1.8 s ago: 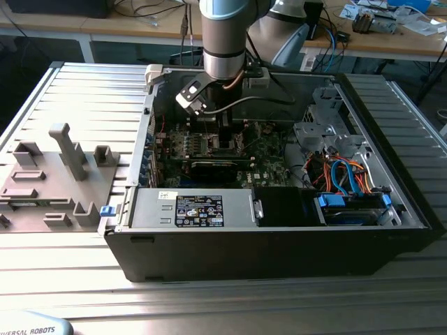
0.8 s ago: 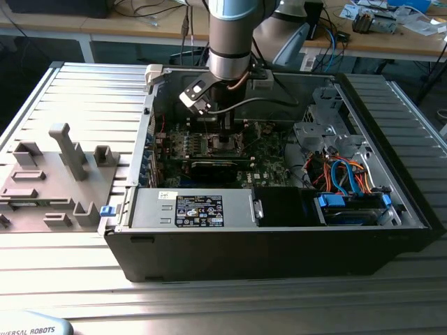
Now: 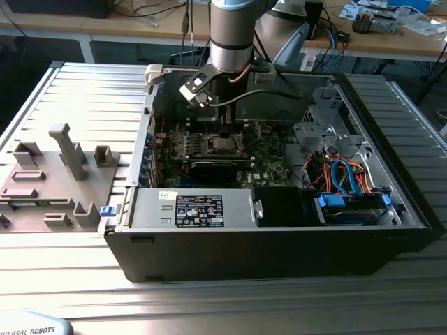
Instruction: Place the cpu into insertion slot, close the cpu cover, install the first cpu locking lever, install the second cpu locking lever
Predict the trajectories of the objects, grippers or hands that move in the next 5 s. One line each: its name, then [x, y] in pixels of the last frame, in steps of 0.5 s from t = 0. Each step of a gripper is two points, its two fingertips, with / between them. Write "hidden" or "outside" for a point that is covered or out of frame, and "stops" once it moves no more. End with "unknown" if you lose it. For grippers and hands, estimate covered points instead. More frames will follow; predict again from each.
gripper: [224, 136]/[224, 136] [224, 136]/[224, 136] [225, 136]/[225, 136] [228, 136]/[228, 136] [234, 136]/[234, 136] [237, 134]/[237, 134] [239, 133]/[239, 133] [240, 133]/[240, 133] [241, 133]/[241, 133] [243, 133]/[243, 132] [245, 132]/[245, 132]

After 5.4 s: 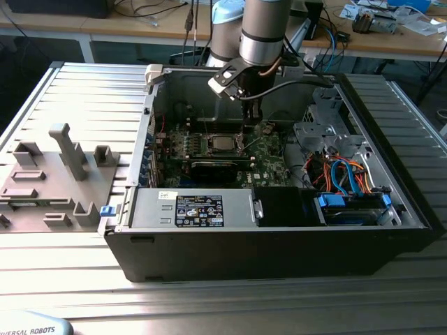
metal CPU socket cover: [249, 136] [249, 136] [249, 136] [249, 136] [249, 136] [249, 136] [249, 136] [249, 136] [245, 135] [240, 134] [230, 140]
gripper: [246, 131]/[246, 131] [249, 131]/[249, 131] [252, 131]/[252, 131] [254, 126]/[254, 125] [259, 125]/[259, 124] [265, 123]/[265, 123] [271, 126]/[270, 126] [268, 129]/[268, 128] [258, 129]/[258, 129] [250, 129]/[250, 129] [244, 129]/[244, 128]

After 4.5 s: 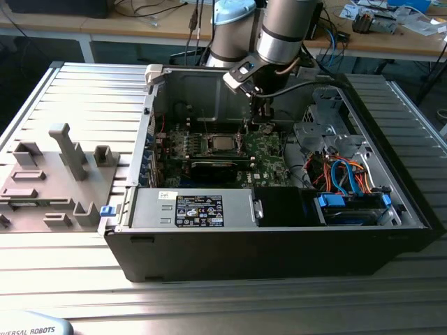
metal CPU socket cover: [240, 134] [230, 140] [224, 143] stops
gripper: [250, 129]/[250, 129] [244, 129]/[244, 128] [240, 129]/[240, 128] [235, 129]/[235, 129] [230, 130]/[230, 130] [225, 131]/[225, 131] [223, 132]/[223, 132] [221, 133]/[221, 133] [218, 134]/[218, 133] [218, 137]/[218, 136] [217, 140]/[217, 140]

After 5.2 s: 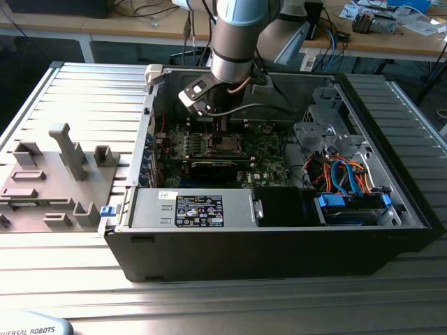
gripper: [217, 141]/[217, 140] [216, 142]/[216, 142] [216, 142]/[216, 142] [220, 140]/[220, 140] [225, 140]/[225, 140] [226, 140]/[226, 140] [227, 140]/[227, 140] [227, 137]/[227, 137] stops

